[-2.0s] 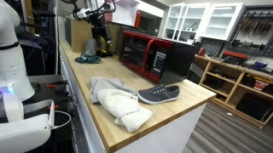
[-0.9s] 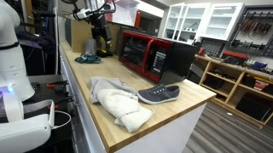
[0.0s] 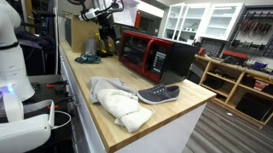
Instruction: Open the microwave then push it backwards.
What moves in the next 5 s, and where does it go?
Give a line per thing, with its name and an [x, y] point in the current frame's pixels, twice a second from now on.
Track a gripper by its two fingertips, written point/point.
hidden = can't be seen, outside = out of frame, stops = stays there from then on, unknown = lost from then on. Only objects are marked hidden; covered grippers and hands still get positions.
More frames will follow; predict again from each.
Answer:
microwave door with red handle: [136, 52] [136, 52] [136, 52] [136, 52] [135, 52] [134, 52] [133, 52] [127, 52] [120, 52] stops
gripper: [118, 48]/[108, 48] [138, 51]/[126, 52] [153, 49]/[141, 50] [153, 52]/[147, 52] [151, 52]/[149, 52] [151, 52]/[149, 52] [147, 51]/[145, 51] [133, 49]/[130, 49] [117, 48]/[112, 47] [115, 33]/[102, 32] [129, 14]/[115, 15]

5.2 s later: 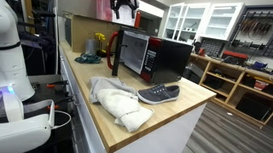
microwave door with red handle: [118, 51] [119, 52] [118, 51] [113, 51] [110, 49] [106, 48] [102, 46] [99, 44] [95, 42] stops
gripper: [133, 18]/[119, 19] [138, 33]/[127, 33] [134, 34]/[125, 32] [130, 32]/[121, 30] [128, 34]/[118, 32] [124, 35]/[114, 31] [121, 35]/[111, 30] [117, 34]/[107, 28] [114, 31]/[104, 25] [121, 29]/[109, 24] [136, 40]/[125, 38]

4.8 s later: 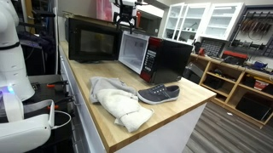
gripper: [131, 34]/[118, 31] [140, 44]/[133, 45] [143, 45]/[143, 45] [146, 47]/[146, 47] [147, 48]/[147, 48] [147, 48]/[147, 48] [152, 49]/[152, 49] [151, 51]/[148, 53] [139, 47]/[129, 48] [131, 39]/[119, 36] [123, 40]/[112, 36]

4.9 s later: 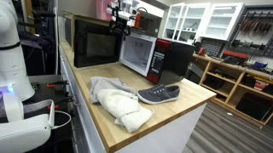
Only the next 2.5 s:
gripper: [124, 40]/[113, 36] [123, 38]/[112, 34] [126, 37]/[115, 33] [131, 32]/[119, 29] [134, 17]/[122, 16] [136, 8]/[124, 8]

